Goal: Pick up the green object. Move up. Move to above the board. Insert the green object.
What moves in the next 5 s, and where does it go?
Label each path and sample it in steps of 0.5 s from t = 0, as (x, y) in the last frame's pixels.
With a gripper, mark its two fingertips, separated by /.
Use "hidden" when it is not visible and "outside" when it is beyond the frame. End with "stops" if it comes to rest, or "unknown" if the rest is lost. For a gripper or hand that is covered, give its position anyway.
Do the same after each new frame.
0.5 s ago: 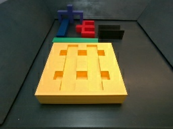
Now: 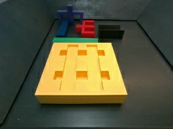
robot gripper: (75, 1)/(94, 3) (76, 6)/(91, 10) (77, 11)/(89, 16) (79, 13)/(88, 20) (80, 16)/(85, 24) (78, 23)/(79, 33) (75, 30)/(75, 40) (74, 33)/(74, 44) (74, 36)/(73, 47) (74, 40)/(74, 44) (74, 40)/(74, 44)

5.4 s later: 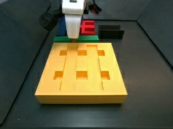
green bar: (76, 41) (77, 37) (78, 33) hidden hidden hidden hidden hidden hidden (73, 3) (61, 22)
robot gripper: (75, 40)/(74, 44) (75, 35)/(75, 40) (76, 30)/(76, 35) outside outside outside outside outside outside outside (49, 26)/(67, 27)

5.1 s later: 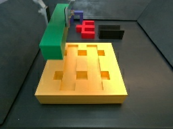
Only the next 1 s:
green bar: (57, 28) (67, 50) (75, 58)
robot gripper: (49, 26)/(67, 27) (58, 49)/(75, 48) (67, 57)/(83, 57)

